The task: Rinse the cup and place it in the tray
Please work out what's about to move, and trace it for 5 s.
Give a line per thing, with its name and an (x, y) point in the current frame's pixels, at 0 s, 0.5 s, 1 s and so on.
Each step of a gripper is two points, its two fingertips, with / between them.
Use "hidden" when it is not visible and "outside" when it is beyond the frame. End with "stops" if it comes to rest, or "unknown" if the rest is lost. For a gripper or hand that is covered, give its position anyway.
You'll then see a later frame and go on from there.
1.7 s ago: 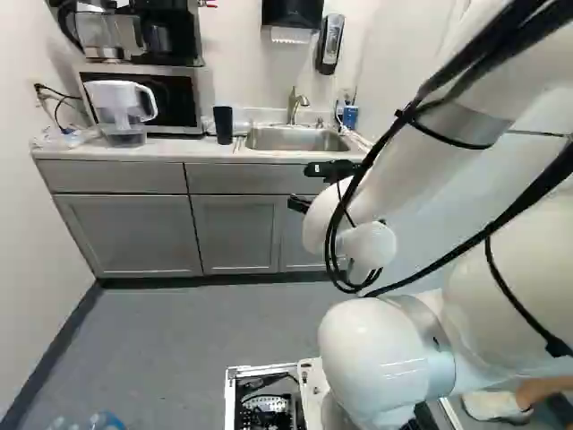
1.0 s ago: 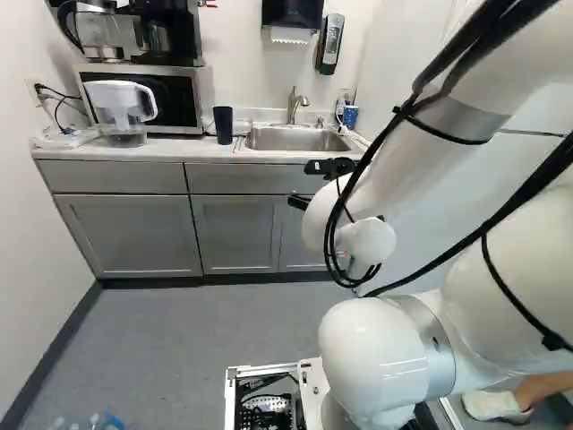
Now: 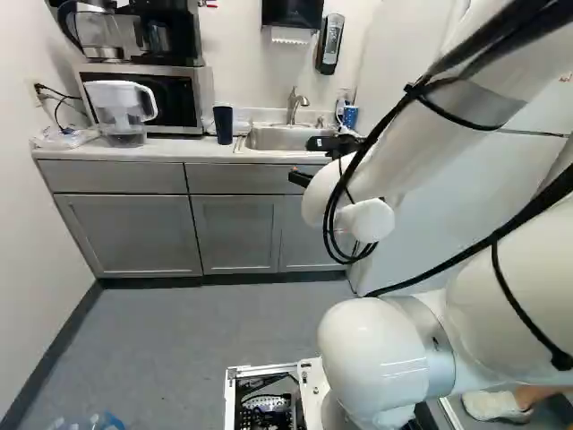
black two-finger gripper: (294, 171)/(338, 172) (294, 159)/(338, 160) (294, 147)/(338, 148) (294, 137)/(338, 138) (294, 129)/(338, 130) (294, 120)/(338, 121) (294, 112)/(338, 113) (294, 105)/(338, 106) (294, 98)/(338, 99) (294, 91)/(338, 92) (294, 87)/(338, 88)

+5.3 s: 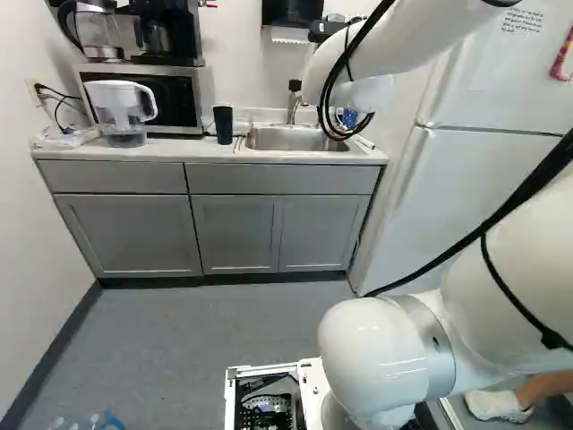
metal faucet handle: (293, 94) (292, 94) (291, 94) (290, 95) (302, 97) (312, 98) stops

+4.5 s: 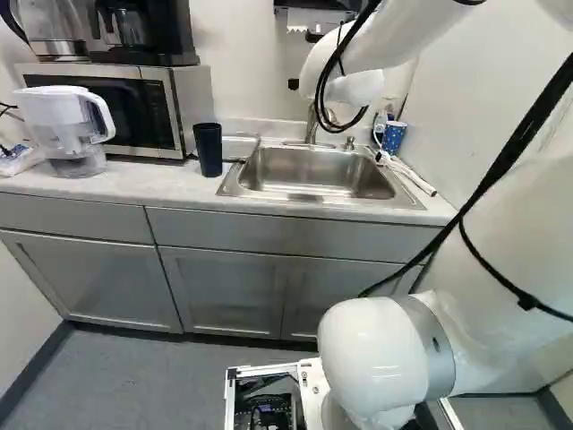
black two-finger gripper: (293, 86)/(334, 87) (291, 90)/(329, 91) (289, 95)/(325, 95) (286, 97)/(320, 97) (283, 96)/(316, 96) (283, 97)/(316, 97) (281, 96)/(314, 96) (279, 94)/(312, 94) (281, 95)/(314, 95) (287, 96)/(321, 96) (295, 99)/(331, 99)

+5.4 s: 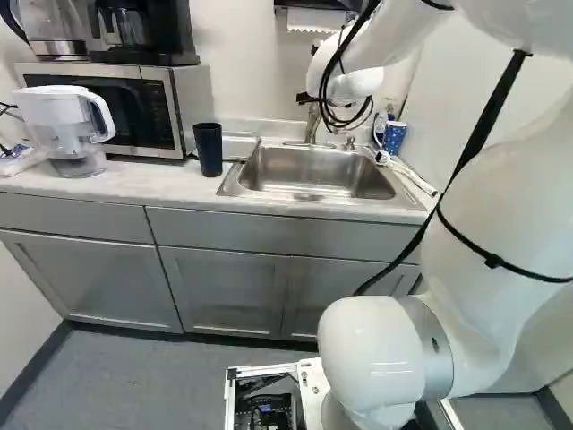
black two-finger gripper: (300, 103)/(339, 104) (304, 125)/(345, 128) (304, 135)/(345, 138) (304, 144)/(345, 148) (304, 133)/(344, 137) (306, 111)/(343, 114) (298, 101)/(333, 103) (286, 99)/(321, 99) (282, 95)/(315, 96) (278, 90)/(312, 91) (278, 89)/(312, 90)

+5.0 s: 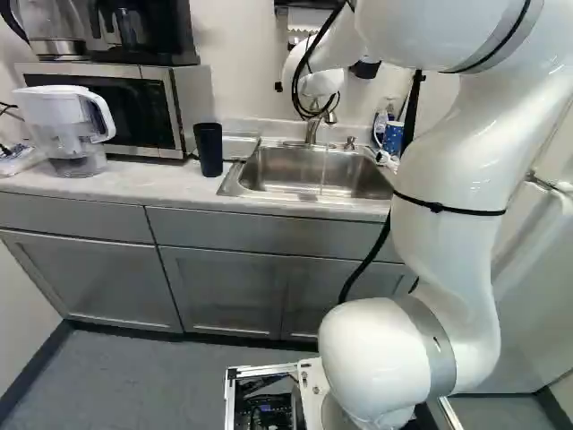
black two-finger gripper: (278, 89)/(312, 90) (284, 90)/(318, 91) (292, 93)/(328, 93) (303, 106)/(340, 108) (307, 128)/(347, 130) (310, 146)/(351, 146) (307, 156)/(349, 154) (295, 156)/(337, 154) (280, 155)/(322, 153) (266, 155)/(307, 152) (250, 158)/(292, 152)

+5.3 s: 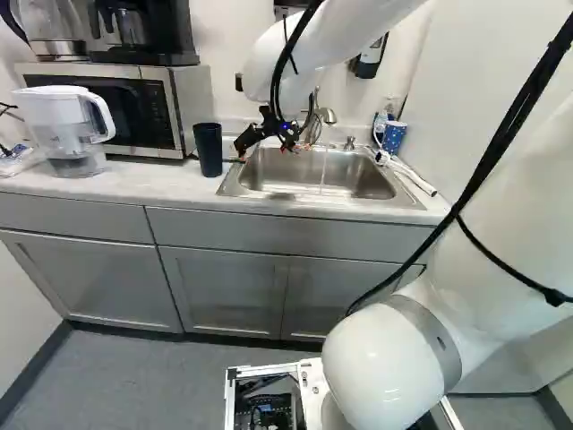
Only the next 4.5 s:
black two-finger gripper: (241, 160)/(283, 152) (226, 162)/(267, 151) (212, 166)/(253, 152) (205, 161)/(245, 150) (196, 159)/(237, 150) (190, 157)/(231, 151) (186, 156)/(227, 151) stops

